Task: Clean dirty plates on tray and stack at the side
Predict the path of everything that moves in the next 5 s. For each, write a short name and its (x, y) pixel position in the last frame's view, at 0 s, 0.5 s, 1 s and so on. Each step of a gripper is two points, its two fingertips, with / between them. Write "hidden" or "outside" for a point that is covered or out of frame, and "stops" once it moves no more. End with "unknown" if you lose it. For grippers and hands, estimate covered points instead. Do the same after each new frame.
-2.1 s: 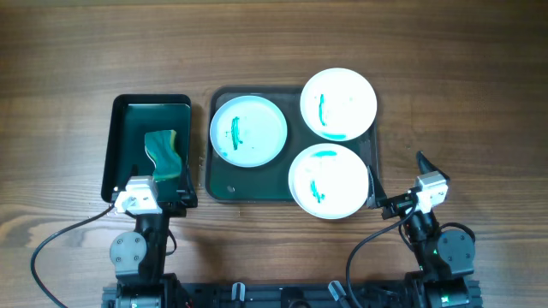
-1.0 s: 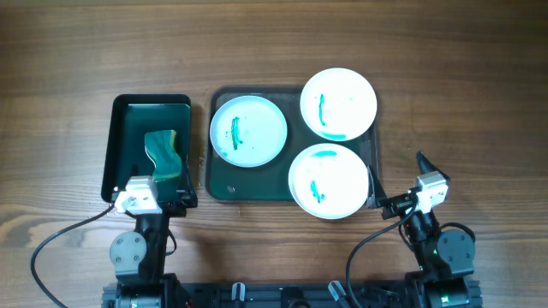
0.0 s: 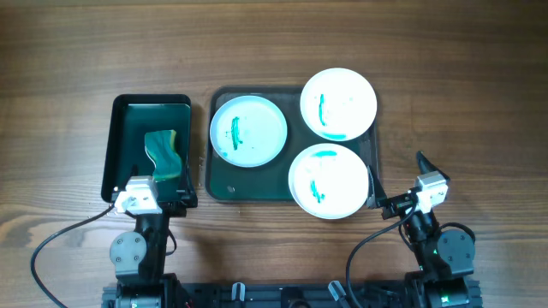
green and yellow sponge: (164, 155) (164, 155) (164, 155) (164, 155) (164, 155) (164, 155) (164, 156) (165, 157) (167, 160) (197, 151) (226, 142)
robot's left gripper: (138, 165)/(183, 164) (138, 165)/(183, 164) (134, 166)/(180, 163) (139, 145)/(186, 148) (166, 148)/(206, 153) (157, 147)/(195, 134) (149, 140)/(187, 124) (141, 146)/(174, 130) (158, 155)/(171, 149) (166, 122)/(166, 122) (231, 124)/(231, 124)
robot's right gripper: (371, 166)/(416, 153) (371, 166)/(416, 153) (371, 166)/(416, 153) (368, 166)/(414, 149) (361, 154)/(405, 134) (329, 120)/(356, 113) (282, 128)/(295, 128) (281, 130)/(281, 130) stops

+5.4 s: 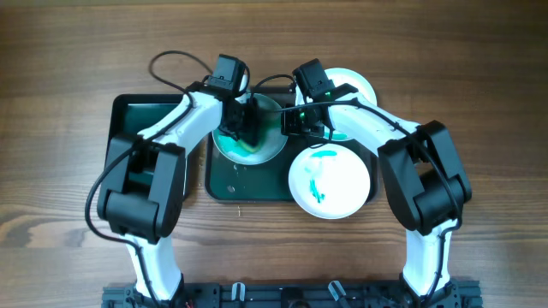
green and yellow sponge: (248, 136) (250, 137) (242, 141) (234, 145) (234, 146) (237, 146) (248, 139) (239, 149) (212, 140) (184, 131) (166, 123)
pale blue plate: (250, 129) (249, 131) (248, 132) (247, 133) (247, 136) (247, 138) (247, 136) (247, 138) (248, 132) (250, 126) (254, 111)
robot's left gripper: (258, 127)/(258, 127) (233, 139)/(233, 139) (247, 136)/(247, 136) (225, 140)/(225, 140) (251, 132)/(251, 132) (245, 144)/(245, 144) (237, 128)/(237, 128) (258, 144)/(258, 144) (225, 135)/(225, 135) (184, 116)/(184, 116) (161, 106)/(162, 106)
robot's right gripper: (284, 131)/(284, 131) (281, 133)/(281, 133) (281, 133)/(281, 133) (281, 135)/(281, 135) (281, 135)/(281, 135) (280, 135)/(281, 135) (280, 135)/(281, 135) (280, 136)/(280, 136) (280, 136)/(280, 136) (283, 137)/(283, 137) (292, 103)/(292, 103)

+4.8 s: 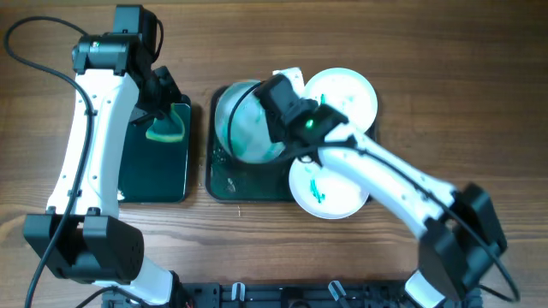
green and yellow sponge: (166, 125) (167, 120) (167, 116) (192, 116) (213, 117) (217, 117) (217, 117) (218, 116) (221, 118) (244, 148) (266, 147)
pale blue plate: (251, 122) (259, 88) (273, 117) (370, 101) (412, 129) (417, 138) stops
white plate: (329, 181) (329, 181) (329, 181) (329, 181) (329, 181) (329, 181) (314, 182) (282, 169) (265, 150) (258, 147) (257, 144)
robot's left gripper: (161, 109)/(161, 109) (162, 104)/(162, 104) (162, 98)/(162, 98) (183, 99)/(184, 99) (217, 99)/(218, 99) (218, 99)/(218, 99) (218, 99)/(218, 99) (218, 98)/(218, 98) (222, 99)/(222, 99) (248, 128)/(248, 128) (264, 144)/(264, 144)
robot's right gripper: (290, 111)/(290, 111) (283, 90)/(283, 89) (300, 111)/(301, 111) (396, 102)/(396, 102) (449, 152)/(453, 154) (383, 158)/(390, 160) (366, 184)/(370, 185) (304, 154)/(304, 154) (298, 147)/(310, 149) (292, 146)/(293, 146) (292, 146)/(292, 146)

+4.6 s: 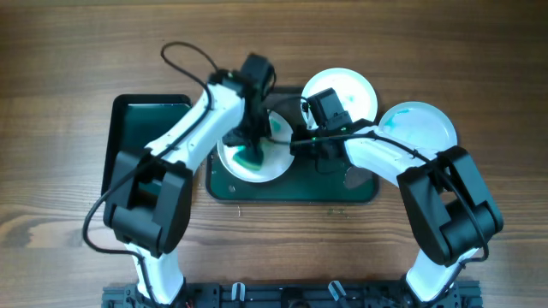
green and yellow sponge: (249, 155) (270, 145) (267, 149) (255, 150) (234, 144) (221, 134) (218, 127) (221, 124) (224, 122) stops
white plate: (256, 146) (258, 144) (256, 148) (254, 150) (254, 150) (259, 152) (274, 145) (296, 130) (340, 122) (415, 124) (418, 133)
robot's left gripper: (252, 141)/(252, 141) (276, 137)/(276, 137) (227, 151)/(227, 151) (267, 141)/(267, 141) (250, 148)/(251, 148) (219, 128)/(219, 128) (221, 113)/(221, 113) (223, 108)/(223, 108) stops
robot's right gripper: (292, 146)/(292, 146) (292, 147)/(293, 147) (287, 151)/(287, 151) (290, 149)/(290, 149) (289, 150)/(289, 150) (290, 152)/(290, 152) (321, 143)/(322, 143) (334, 121)/(335, 121) (345, 129)/(345, 129) (474, 149)/(474, 150) (435, 123)/(447, 133)

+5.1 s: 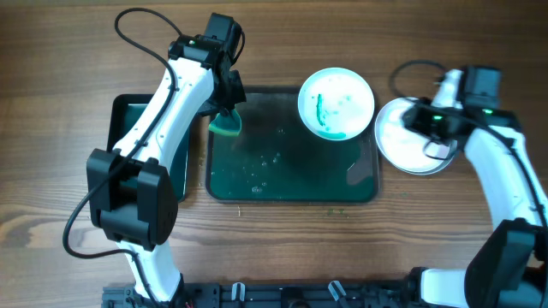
green and yellow sponge: (225, 121) (225, 121) (225, 121) (225, 122) (230, 125) (247, 133) (264, 142) (276, 147) (279, 146) (280, 147) (273, 152)
white plate: (336, 104) (336, 104) (336, 104) (322, 114) (282, 153) (278, 148) (274, 144) stops
robot's left gripper: (225, 106)/(225, 106) (225, 106)/(225, 106) (225, 106)/(225, 106) (225, 106)/(225, 106) (227, 108)/(227, 108) (233, 114)/(233, 114) (264, 138)/(264, 138) (265, 148)/(265, 148) (264, 140)/(264, 140) (286, 138)/(286, 138) (276, 148)/(276, 148)
robot's right gripper: (400, 116)/(414, 122) (368, 140)/(378, 141) (365, 105)/(378, 107) (357, 122)/(358, 122) (302, 142)/(320, 143) (308, 148)/(309, 148) stops

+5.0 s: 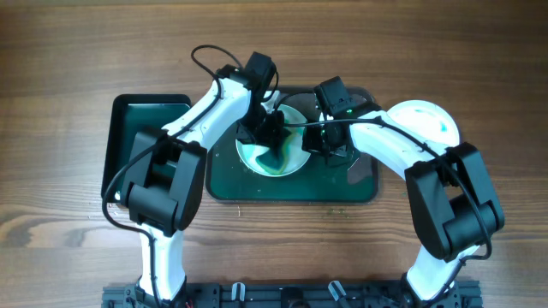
green and yellow sponge: (273, 152) (222, 118) (221, 117) (220, 118) (193, 130) (156, 145) stops
white plate: (273, 140) (298, 133) (335, 113) (377, 121) (418, 136) stops
robot's left gripper: (276, 148)/(276, 148) (220, 102)/(220, 102) (219, 102)/(219, 102) (219, 101)/(219, 101) (168, 120)/(168, 120) (133, 138)/(173, 128) (142, 110)/(186, 100) (142, 111)/(186, 101) (142, 110)/(186, 100) (139, 98)/(186, 90) (132, 150)/(181, 149)
robot's right gripper: (309, 147)/(309, 147) (337, 128)/(337, 128) (352, 118)/(353, 118) (444, 137)/(445, 137) (420, 117)/(451, 134) (401, 120)/(434, 132) (424, 118)/(466, 129) (425, 132)/(471, 136) (394, 157)/(437, 156) stops

